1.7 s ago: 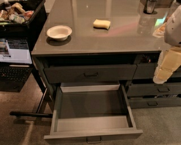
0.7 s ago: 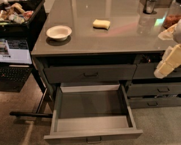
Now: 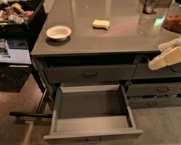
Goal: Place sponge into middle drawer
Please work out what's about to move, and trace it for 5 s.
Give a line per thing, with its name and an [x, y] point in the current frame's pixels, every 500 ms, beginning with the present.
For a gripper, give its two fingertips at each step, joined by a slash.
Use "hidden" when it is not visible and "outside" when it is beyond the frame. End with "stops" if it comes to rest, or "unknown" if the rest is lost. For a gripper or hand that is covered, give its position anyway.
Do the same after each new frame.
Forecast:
robot gripper: [150, 66]/[159, 48] [150, 45]/[160, 41] [149, 36]/[160, 36] [148, 34]/[160, 33] [140, 27]/[152, 27] [126, 16]/[139, 17] [114, 9]/[129, 10] [107, 6]/[123, 6] [105, 10]/[122, 7] [107, 13]/[125, 10] [107, 13]/[125, 11]

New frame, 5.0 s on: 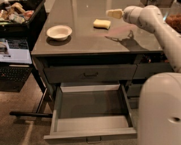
yellow sponge: [102, 24] [102, 24] [102, 24] [102, 24] [102, 24] [102, 24] [102, 24] [101, 24] [97, 25] [99, 24] [100, 23]
robot gripper: [107, 13]/[125, 11] [106, 17]/[124, 14] [104, 24]/[120, 18] [102, 26]/[118, 19] [99, 27]/[115, 20] [97, 28]/[112, 20] [95, 29]/[110, 20] [95, 29]/[107, 21] [96, 28]/[100, 23] [98, 27]/[102, 22] [100, 26]/[104, 21]

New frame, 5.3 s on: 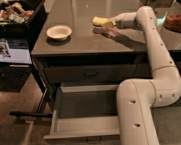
yellow sponge: [101, 22] [102, 22] [100, 20] [97, 15] [89, 10] [80, 7] [70, 5] [64, 6] [59, 7] [43, 8] [34, 8]
robot gripper: [102, 25]/[106, 21] [103, 26]/[107, 21] [102, 24]/[105, 19] [98, 18]/[102, 14] [90, 13]/[95, 10] [81, 10]/[86, 7] [72, 9]/[76, 5] [68, 10]/[72, 6] [63, 10]/[67, 7] [50, 12]/[53, 9] [42, 13]/[46, 10]

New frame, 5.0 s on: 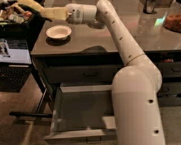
yellow sponge: [34, 8] [46, 14] [70, 25] [91, 50] [101, 67] [105, 76] [103, 77] [99, 91] [96, 100] [94, 106] [92, 113]
robot gripper: [42, 13]/[46, 10] [52, 19]/[57, 15] [74, 29]/[77, 24] [94, 54]/[97, 49] [103, 70]/[105, 65] [107, 79]/[109, 74] [105, 80]/[107, 75] [102, 93]/[103, 88] [99, 101]/[101, 97] [97, 108]/[98, 104] [94, 114]/[96, 111]

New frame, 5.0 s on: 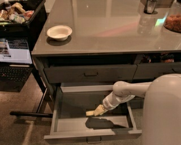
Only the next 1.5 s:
yellow sponge: [92, 113] [93, 116] [94, 119] [95, 121]
robot gripper: [94, 114]/[96, 111] [94, 116]/[97, 114] [93, 117]/[99, 117] [92, 118]/[100, 119]

